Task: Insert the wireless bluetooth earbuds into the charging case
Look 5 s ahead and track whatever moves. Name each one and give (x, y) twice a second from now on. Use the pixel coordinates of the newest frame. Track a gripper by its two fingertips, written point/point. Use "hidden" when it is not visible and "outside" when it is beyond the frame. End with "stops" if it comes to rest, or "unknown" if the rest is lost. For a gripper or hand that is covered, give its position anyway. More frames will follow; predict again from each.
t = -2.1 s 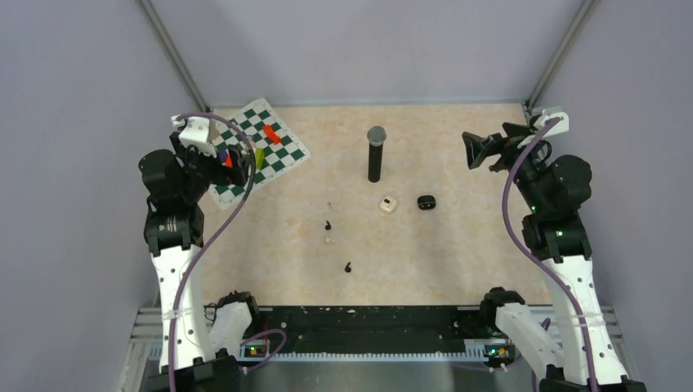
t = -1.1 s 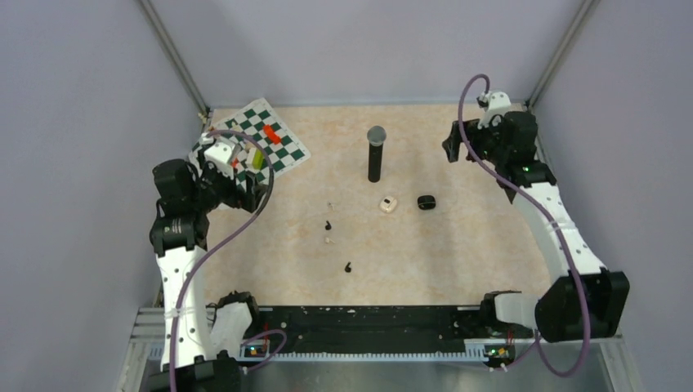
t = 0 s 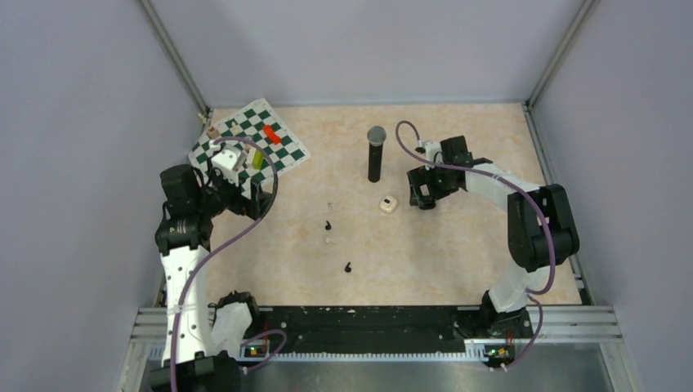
robot's right gripper: (411, 204)/(433, 194) (409, 202)/(431, 193) (412, 211)/(431, 201) (419, 211)/(440, 199) (432, 205)/(454, 189) (430, 200)/(453, 185) (421, 206)/(446, 194) (429, 205)/(454, 191) (436, 204)/(461, 189) (443, 200)/(470, 188) (431, 194)/(456, 187)

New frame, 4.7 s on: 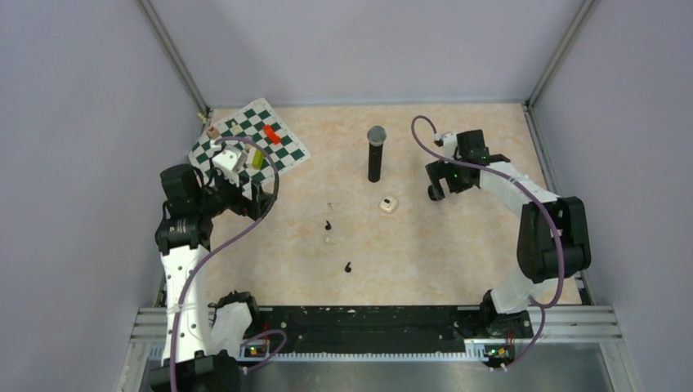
black charging case: (435, 193) (435, 193) (435, 193) (435, 193) hidden (430, 157) (422, 183) (422, 192) stops
robot's left gripper: (249, 180)/(275, 195) (249, 180)/(275, 196) (249, 180)/(275, 196) (249, 180)/(275, 196) (249, 180)/(276, 196) (277, 169)/(300, 192) (362, 135)/(375, 161) (409, 180)/(418, 201) (415, 184)/(424, 201) (422, 188)/(426, 197) (422, 193)/(425, 199)
robot's right gripper: (436, 195)/(462, 184) (429, 199)/(453, 194) (430, 200)/(452, 196) (428, 201)/(446, 195) (428, 199)/(440, 194) (427, 176)/(438, 167) (419, 194)/(427, 178) (418, 198)/(426, 182) (417, 200)/(425, 184) (416, 199)/(425, 183) (413, 206)/(432, 174)

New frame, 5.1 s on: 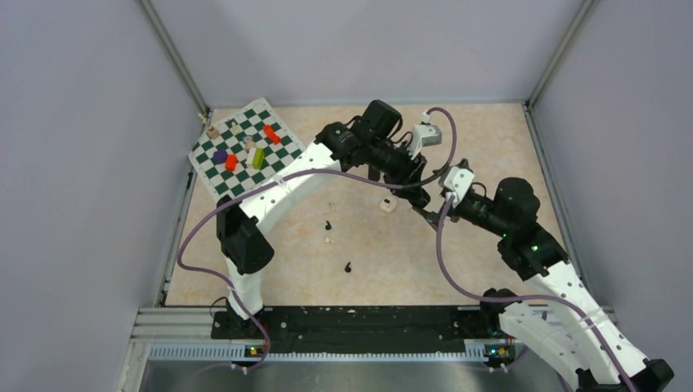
black charging case: (420, 197) (380, 183) (380, 202) (386, 201) (387, 204) (387, 207) (391, 201) (390, 193) stops
robot's left gripper: (420, 194)/(423, 200) (380, 175)/(382, 184) (380, 196)/(380, 204) (387, 196)/(387, 203) (388, 197)/(388, 204) (390, 200)/(390, 207) (386, 188)/(389, 213) (387, 194)/(388, 212) (388, 197)/(389, 205) stops
robot's right gripper: (414, 204)/(434, 171) (411, 201)/(420, 165) (402, 217)/(399, 193) (394, 214)/(391, 194) (390, 213)/(388, 201) (390, 210)/(389, 205) (394, 205)/(393, 199) (392, 197)/(393, 192) (391, 195)/(392, 191) (391, 196)/(391, 191) (396, 196)/(397, 190)

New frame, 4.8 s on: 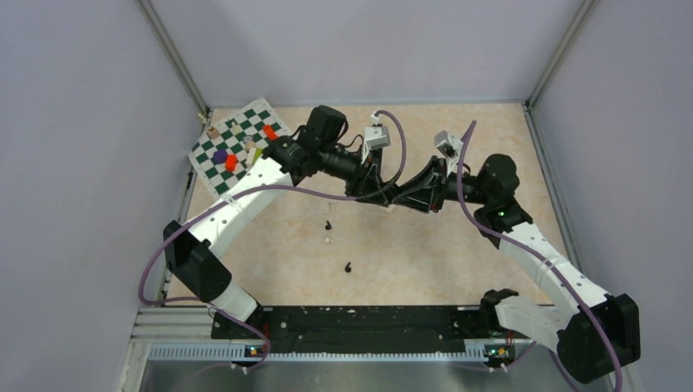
black charging case: (389, 193) (390, 195) (391, 197) (390, 198) (390, 199) (392, 198) (393, 197) (364, 182) (328, 198) (303, 213) (290, 208)
robot's left gripper: (388, 198)/(389, 203) (389, 200)/(390, 205) (388, 202)/(388, 208) (387, 202)/(388, 208) (387, 203)/(388, 209) (387, 203)/(388, 209) (388, 204)/(388, 210) (373, 196)/(374, 202) (318, 206)/(320, 213) (301, 227)/(304, 234) (288, 216)/(291, 222)
robot's right gripper: (393, 196)/(393, 191) (400, 193)/(401, 186) (400, 193)/(404, 179) (397, 197)/(402, 181) (394, 198)/(401, 181) (399, 191)/(409, 174) (401, 194)/(411, 172) (401, 185)/(410, 160) (377, 198)/(385, 175) (355, 221)/(361, 200) (354, 247)/(358, 226)

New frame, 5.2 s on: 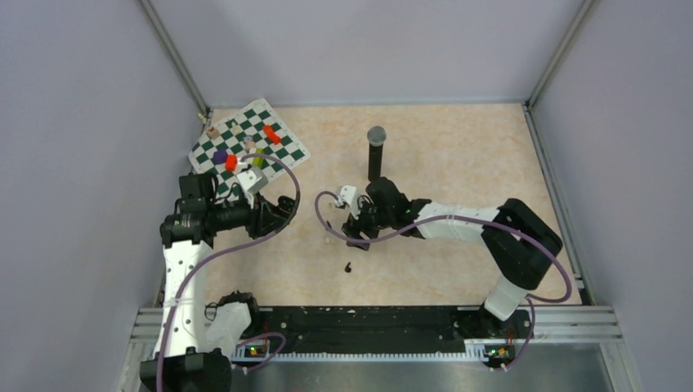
black earbud: (348, 266) (348, 266) (348, 266) (348, 267) hidden hidden hidden hidden hidden hidden (355, 250)
robot's right gripper: (347, 243)/(354, 223) (338, 236)/(347, 220) (353, 257)/(357, 235) (348, 260)/(352, 237) (354, 267)/(354, 242) (348, 273)/(345, 247) (340, 256)/(344, 230) (342, 245)/(350, 221) (344, 236)/(353, 216) (345, 246)/(351, 229) (347, 243)/(352, 231)

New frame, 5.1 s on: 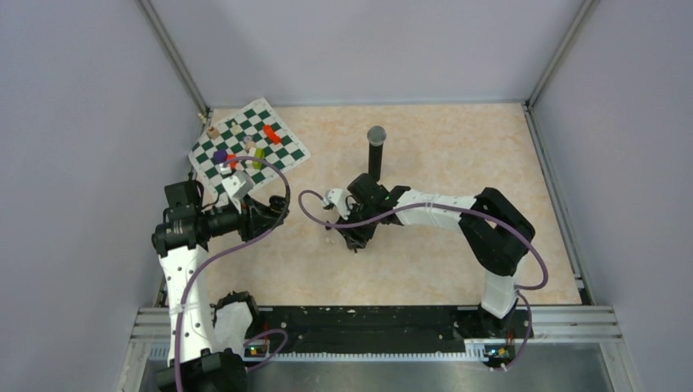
black charging case: (277, 205) (277, 205) (277, 205) (277, 205) (286, 184) (294, 162) (336, 165) (349, 178) (349, 182) (355, 188) (357, 193)
black earbud: (355, 250) (355, 250) (355, 250) (353, 251) (359, 217) (365, 182) (382, 165) (385, 164) (378, 176) (367, 186) (369, 191)
robot's left gripper: (279, 213)/(282, 219) (278, 214)/(282, 219) (278, 213)/(282, 219) (278, 213)/(282, 219) (279, 213)/(283, 218) (289, 173)/(293, 178) (345, 169)/(347, 173) (353, 188)/(354, 193) (352, 189)/(353, 196) (358, 195)/(358, 201) (360, 200)/(361, 207)
robot's right gripper: (349, 246)/(354, 235) (350, 250)/(354, 241) (350, 248)/(353, 243) (351, 246)/(352, 244) (347, 223)/(348, 221) (365, 181)/(366, 178) (394, 150)/(397, 147) (388, 163)/(389, 160) (377, 174)/(379, 171) (370, 186)/(371, 183) (365, 191)/(366, 187)

